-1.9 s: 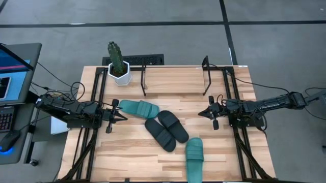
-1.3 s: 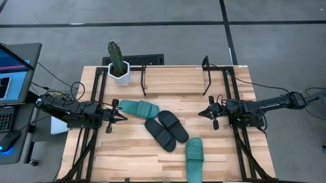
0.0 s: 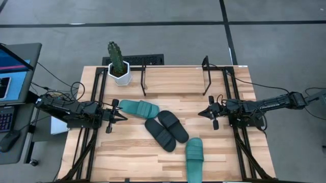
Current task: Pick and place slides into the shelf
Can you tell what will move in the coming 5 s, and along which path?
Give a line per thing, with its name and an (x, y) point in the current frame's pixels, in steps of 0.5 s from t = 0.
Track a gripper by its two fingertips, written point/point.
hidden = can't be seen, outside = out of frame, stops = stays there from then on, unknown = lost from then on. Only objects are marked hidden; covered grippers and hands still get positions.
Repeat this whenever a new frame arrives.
black slide sandal: (173, 127) (173, 127) (173, 127) (173, 127) (173, 127) (173, 127) (175, 125) (179, 122) (182, 111) (186, 89) (193, 78)
robot's right gripper: (198, 114)/(198, 114) (198, 113)/(198, 113) (197, 115)/(197, 115) (190, 120)/(190, 120) (181, 123)/(181, 121) (177, 123)/(177, 116) (177, 118)/(177, 114) (179, 116)/(179, 116) (183, 106)/(183, 106) (195, 80)/(195, 80) (199, 72)/(199, 72)

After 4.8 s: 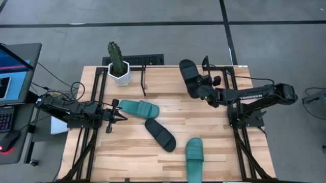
black slide sandal: (191, 79) (196, 77) (194, 73) (192, 70) (190, 70) (192, 68) (193, 66) (196, 69) (197, 71) (199, 72) (201, 82)
robot's right gripper: (198, 74)/(198, 74) (203, 73)/(203, 73) (199, 71)/(199, 71) (198, 62)/(198, 62) (195, 65)/(195, 65) (199, 65)/(199, 65) (200, 64)/(200, 64) (202, 69)/(202, 69) stops

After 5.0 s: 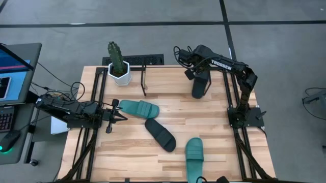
robot's right gripper: (201, 70)/(203, 69) (197, 71)/(198, 70) (193, 73)/(193, 73) (220, 52)/(220, 52) (223, 62)/(223, 62) (212, 46)/(212, 46) (225, 42)/(225, 42) (221, 50)/(221, 50) (211, 64)/(211, 64) (216, 78)/(216, 78) (226, 71)/(226, 71)

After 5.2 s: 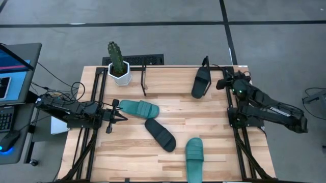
robot's right gripper: (226, 73)/(226, 73) (231, 74)/(231, 74) (240, 73)/(240, 73) (244, 73)/(244, 73) (240, 71)/(240, 71) (237, 68)/(237, 68) (218, 64)/(218, 64) (226, 58)/(226, 58) (230, 57)/(230, 57) (222, 47)/(222, 47) (202, 69)/(202, 69)

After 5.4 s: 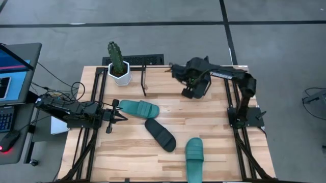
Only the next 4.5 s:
robot's right gripper: (193, 86)/(193, 86) (191, 89)/(191, 86) (188, 102)/(188, 97) (197, 102)/(199, 97) (196, 105)/(198, 100) (195, 103)/(196, 97) (197, 101)/(198, 96) (197, 100)/(199, 96) (197, 99)/(198, 97) (197, 96)/(197, 96)

